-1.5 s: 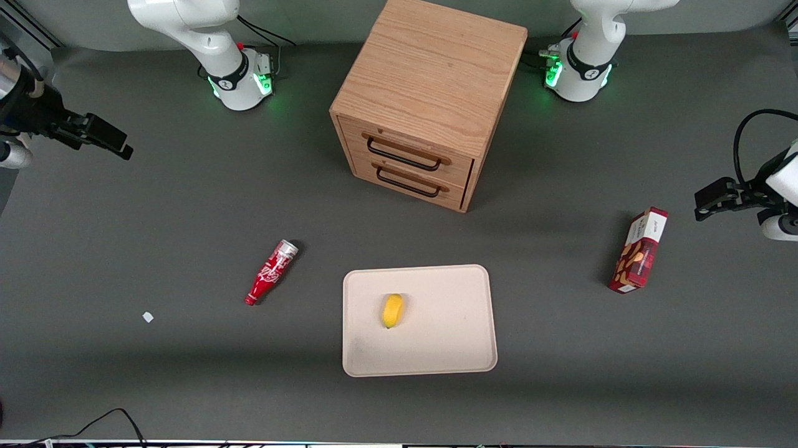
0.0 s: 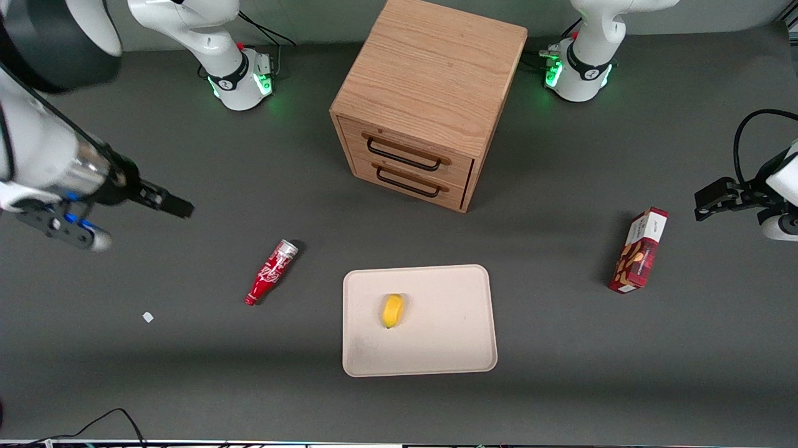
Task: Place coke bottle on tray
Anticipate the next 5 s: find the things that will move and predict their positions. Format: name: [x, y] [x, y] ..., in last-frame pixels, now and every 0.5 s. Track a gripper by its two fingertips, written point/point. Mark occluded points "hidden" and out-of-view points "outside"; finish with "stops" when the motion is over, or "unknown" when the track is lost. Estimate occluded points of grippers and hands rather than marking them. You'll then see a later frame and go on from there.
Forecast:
red coke bottle: [272, 271] [272, 271] [272, 271] [272, 271] [269, 273] [245, 266] [212, 249] [231, 251] [300, 294] [344, 314] [354, 318]
gripper: [151, 194]/[191, 212] [236, 249]/[265, 273] [255, 258]/[280, 279] [261, 257]/[284, 276] [267, 261]/[280, 272] [250, 262]/[266, 272] [167, 223]/[193, 227] [193, 225]/[220, 223] [301, 292]/[321, 290] [343, 308]/[360, 312] [349, 310]/[367, 314]

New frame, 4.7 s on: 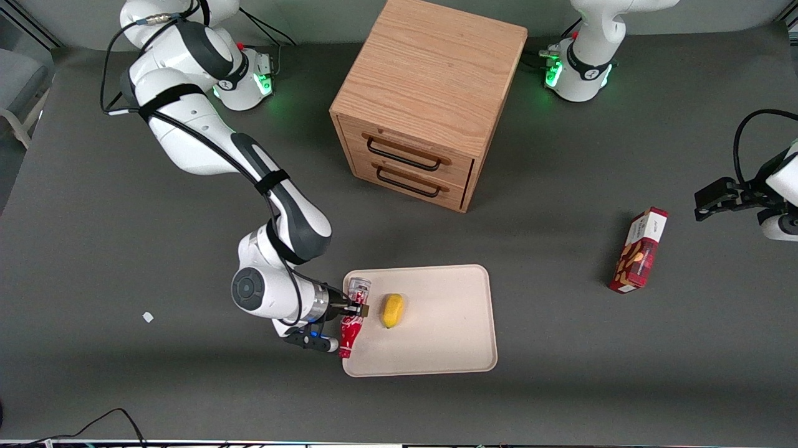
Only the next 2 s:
gripper: [349, 309]/[366, 312] [349, 311]/[366, 314] [343, 310]/[371, 315] [337, 315]/[368, 319] [279, 286]/[319, 290]

